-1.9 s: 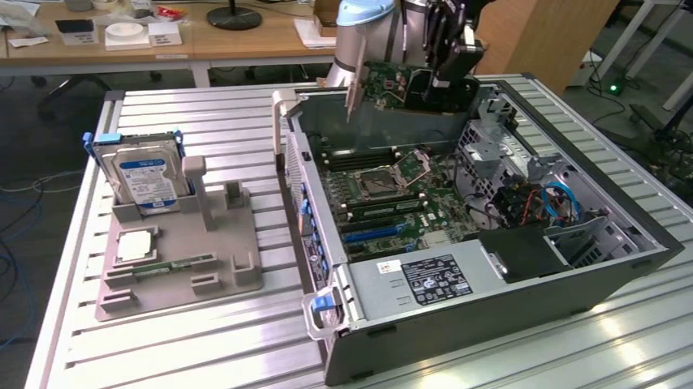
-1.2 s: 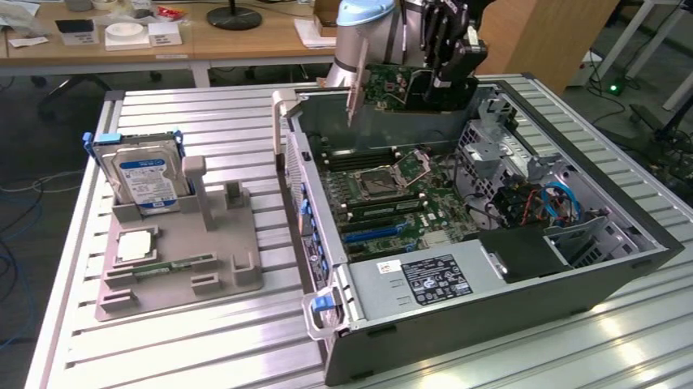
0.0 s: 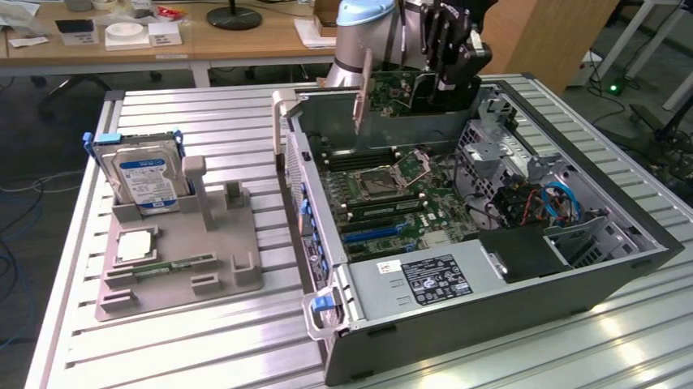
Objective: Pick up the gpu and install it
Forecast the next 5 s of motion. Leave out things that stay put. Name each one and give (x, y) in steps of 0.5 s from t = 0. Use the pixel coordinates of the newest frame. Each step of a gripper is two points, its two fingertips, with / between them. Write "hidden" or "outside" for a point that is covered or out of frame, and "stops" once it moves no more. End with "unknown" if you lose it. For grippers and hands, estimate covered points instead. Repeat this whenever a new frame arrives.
green graphics card with black cooler: (415, 93) (415, 98) (414, 105) (413, 111) (411, 116) (409, 120) (407, 123) (404, 126) (400, 129) (397, 133) (395, 137)
gripper: (430, 96)/(435, 104) (430, 100)/(435, 108) (428, 106)/(433, 114) (427, 114)/(432, 122) (426, 119)/(430, 127) (423, 121)/(427, 130) (422, 124)/(426, 133) (418, 128)/(422, 136) (414, 129)/(418, 138) (412, 133)/(416, 142) (409, 138)/(413, 147)

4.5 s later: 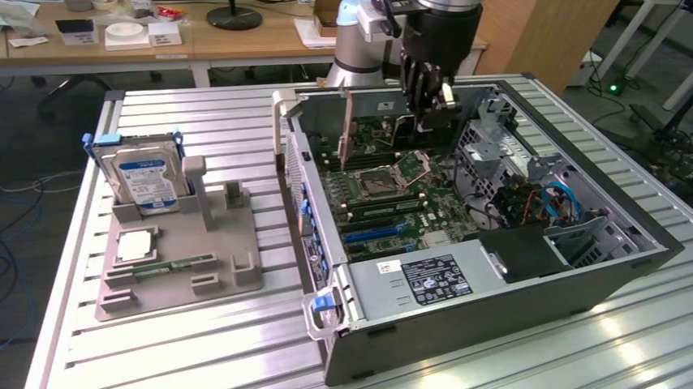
green graphics card with black cooler: (397, 133) (395, 137) (393, 142) (392, 146) (390, 151) (388, 156) (388, 159) (388, 162) (386, 167) (386, 171) (386, 174)
gripper: (412, 133)/(416, 142) (409, 138)/(413, 147) (409, 143)/(413, 151) (408, 148)/(413, 156) (405, 153)/(409, 161) (403, 155)/(407, 164) (402, 158)/(407, 166) (403, 162)/(407, 170) (402, 166)/(406, 174) (400, 169)/(404, 178) (401, 173)/(405, 182)

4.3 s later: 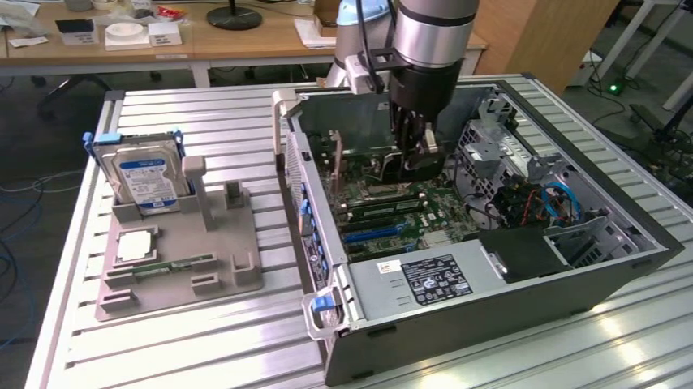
green graphics card with black cooler: (386, 170) (386, 173) (386, 177) (386, 180) (386, 183) (385, 188) (383, 192) (382, 197) (381, 201) (379, 205) (378, 208)
gripper: (401, 168)/(404, 177) (401, 172)/(404, 180) (402, 175)/(406, 184) (403, 178)/(407, 187) (402, 182)/(406, 191) (400, 186)/(403, 195) (398, 191)/(401, 200) (398, 197)/(402, 206) (396, 201)/(400, 210) (393, 205)/(396, 214) (391, 208)/(394, 217)

